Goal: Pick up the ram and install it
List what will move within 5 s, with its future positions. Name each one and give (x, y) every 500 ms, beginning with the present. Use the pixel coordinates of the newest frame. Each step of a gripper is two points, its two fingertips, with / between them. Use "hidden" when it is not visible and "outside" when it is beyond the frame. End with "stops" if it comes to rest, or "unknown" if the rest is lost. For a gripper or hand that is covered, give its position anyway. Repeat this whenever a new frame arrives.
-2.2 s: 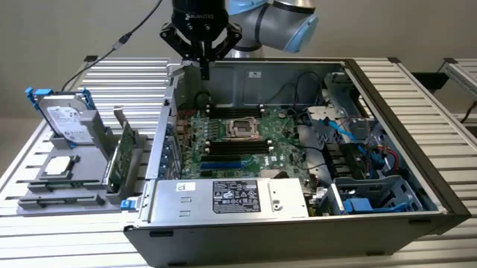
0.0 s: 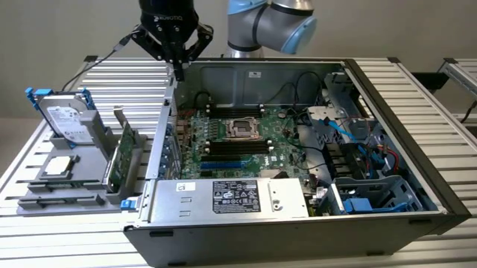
gripper: (181, 78)/(181, 78) (168, 80)/(168, 80) (156, 81)/(155, 81) (142, 83)/(142, 83) (130, 84)/(129, 84) (117, 86)/(117, 86) (104, 89)/(104, 89) (90, 93)/(90, 93) (75, 97)/(75, 97) (64, 102)/(63, 102) (53, 109)/(52, 108)

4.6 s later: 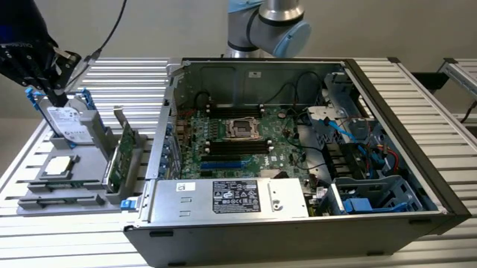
gripper: (61, 104)/(61, 104) (50, 110)/(50, 110) (39, 116)/(39, 116) (36, 118)/(35, 118) stops

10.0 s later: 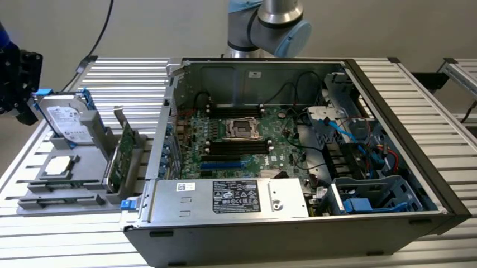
gripper: (29, 122)/(29, 122) (29, 122)/(29, 123) (29, 123)/(29, 123) (29, 123)/(28, 123) (29, 123)/(28, 124) (28, 124)/(28, 124) (31, 120)/(26, 128) (32, 119)/(23, 133) (32, 126)/(23, 140) (34, 132)/(24, 147) (35, 138)/(25, 153)

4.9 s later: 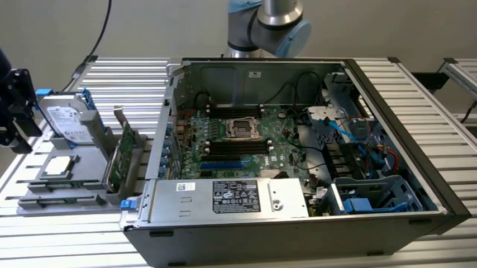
gripper: (35, 137)/(25, 152) (37, 142)/(28, 157) (40, 146)/(30, 162) (43, 150)/(33, 165) (46, 153)/(37, 169) (48, 156)/(40, 172) (51, 160)/(43, 175) (52, 165)/(44, 180) (52, 172)/(44, 188) (54, 178)/(46, 193) (56, 181)/(48, 197)

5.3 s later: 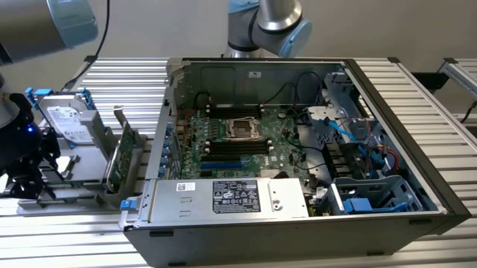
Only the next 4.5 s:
gripper: (57, 183)/(49, 199) (60, 186)/(52, 202) (63, 188)/(55, 204) (65, 191)/(58, 206) (68, 192)/(61, 208) (71, 193)/(64, 208) (73, 194)/(66, 209) (73, 194)/(66, 209) (71, 199)/(69, 204) (70, 200)/(69, 202)

